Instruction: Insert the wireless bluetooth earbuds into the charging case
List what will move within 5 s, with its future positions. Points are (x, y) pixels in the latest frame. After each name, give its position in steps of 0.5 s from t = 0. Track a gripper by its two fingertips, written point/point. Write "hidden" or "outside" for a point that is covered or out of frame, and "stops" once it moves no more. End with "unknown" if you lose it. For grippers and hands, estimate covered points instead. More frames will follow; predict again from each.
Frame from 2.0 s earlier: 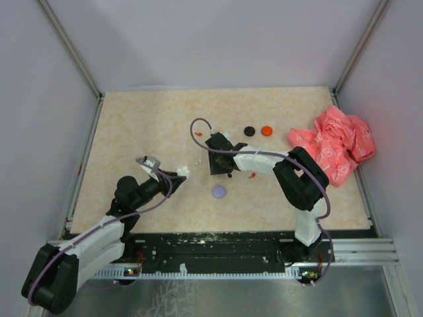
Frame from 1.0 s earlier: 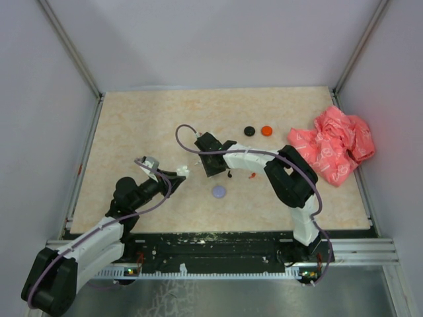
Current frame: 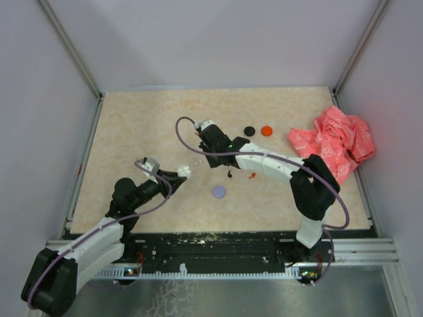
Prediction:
robot's right gripper: (211, 162)/(213, 161) (200, 153)/(203, 151) (188, 162)/(190, 159) (182, 163)/(184, 160) (181, 163)/(183, 161) (180, 165)/(182, 162) (182, 168)/(184, 166) stops

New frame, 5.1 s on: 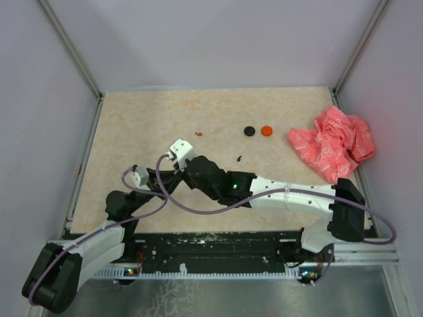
white charging case: hidden (178, 171) (178, 171) (178, 170) (179, 170) (179, 167) (175, 164) (171, 164) stops
robot's left gripper: (182, 171)/(184, 174) (182, 169)/(184, 173) (181, 169)/(183, 173) (181, 170)/(184, 173) (181, 169)/(184, 173) (180, 167)/(183, 171) (175, 164)/(178, 167) (170, 168)/(173, 169) stops
robot's right gripper: (182, 168)/(184, 166) (182, 169)/(185, 167) (181, 167)/(187, 165) (182, 165)/(188, 163) (185, 163)/(191, 161) (185, 159)/(193, 155) (196, 154)/(204, 151) (201, 156)/(208, 153) (193, 156)/(200, 153) (195, 162)/(202, 158) (198, 165)/(205, 161)

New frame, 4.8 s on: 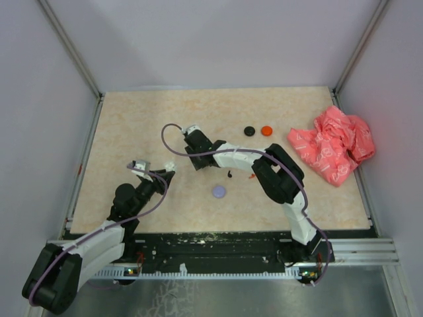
white charging case: (171, 166) (171, 167) (171, 167) (171, 167) (172, 168) (172, 168) (172, 168) (172, 168) (174, 163) (178, 164) (181, 169)
robot's left gripper: (170, 169)/(173, 171) (170, 170)/(174, 171) (170, 170)/(174, 171) (171, 170)/(174, 171) (171, 170)/(174, 171) (172, 170)/(175, 172) (172, 171)/(175, 172) (172, 171)/(176, 172) (174, 166)/(177, 169) (177, 165)/(180, 169) (183, 171)/(185, 175)
robot's right gripper: (197, 165)/(205, 160) (197, 165)/(203, 161) (197, 163)/(201, 161) (197, 161)/(200, 160) (206, 168)/(208, 167) (210, 173)/(214, 171) (209, 174)/(214, 171) (210, 172)/(212, 171) (211, 167)/(213, 165) (201, 152)/(203, 150) (186, 161)/(188, 158)

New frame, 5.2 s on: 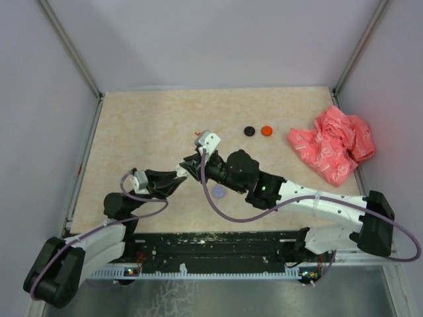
white charging case: (182, 171) (181, 171) (180, 168) (179, 168) (179, 168) (180, 168) (184, 173) (189, 182) (190, 185) (191, 179) (193, 172)
robot's left gripper: (183, 171)/(185, 175) (182, 171)/(185, 175) (181, 169)/(183, 173) (181, 169)/(183, 173) (181, 169)/(183, 173) (181, 169)/(183, 173) (186, 176)/(187, 180) (191, 183)/(192, 187) (193, 185)/(193, 189) (191, 181)/(192, 185) (192, 173)/(194, 174)
robot's right gripper: (181, 162)/(183, 159) (175, 166)/(177, 163) (175, 168)/(177, 165) (175, 169)/(177, 166) (174, 171)/(177, 166) (176, 171)/(181, 164) (187, 168)/(197, 155) (187, 180)/(194, 167) (188, 186)/(192, 175) (192, 183)/(197, 171) (214, 167)/(228, 158)

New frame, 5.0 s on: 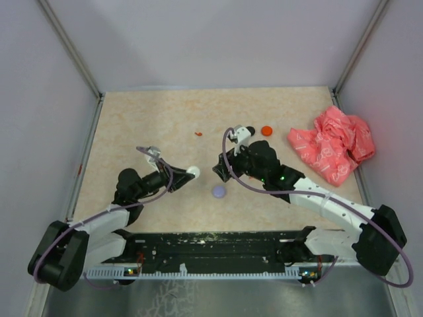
white charging case: (193, 172) (203, 184) (205, 189) stops
black charging case: (249, 131) (249, 131) (249, 131) (249, 131) hidden hidden hidden (251, 136) (249, 144) hidden hidden
robot's left gripper: (192, 172)/(194, 174) (202, 185)/(204, 185) (203, 190)/(207, 189) (188, 182)/(202, 181) (170, 173)/(187, 175) (166, 172)/(183, 175) (167, 173)/(185, 177) stops
robot's right gripper: (214, 167)/(228, 157) (233, 169)/(250, 162) (235, 165)/(252, 159) (235, 166)/(252, 159) (239, 148)/(256, 145) (245, 134)/(258, 132) (245, 129)/(256, 128) (245, 130)/(255, 129) (243, 144)/(252, 142) (244, 154)/(256, 151) (253, 157)/(265, 155)

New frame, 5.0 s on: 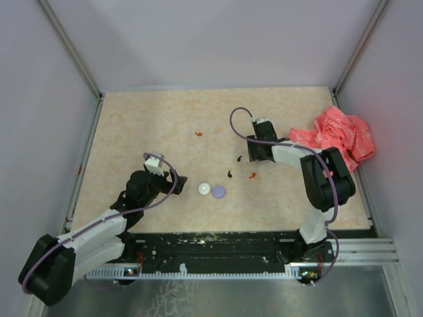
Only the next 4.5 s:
robot's left gripper: (170, 173)/(186, 177) (170, 173)/(187, 177) (172, 173)/(188, 178) (178, 167)/(192, 172) (187, 163)/(199, 168) (197, 173)/(203, 176) (202, 174)/(205, 176) (202, 174)/(203, 175) (193, 173)/(195, 176) (192, 171)/(193, 175)
robot's right gripper: (253, 157)/(265, 155) (248, 156)/(260, 152) (248, 153)/(258, 151) (237, 150)/(246, 145) (215, 165)/(221, 155) (208, 177)/(211, 164) (203, 179)/(206, 167) (203, 182)/(205, 165) (205, 175)/(211, 157) (197, 177)/(198, 163)

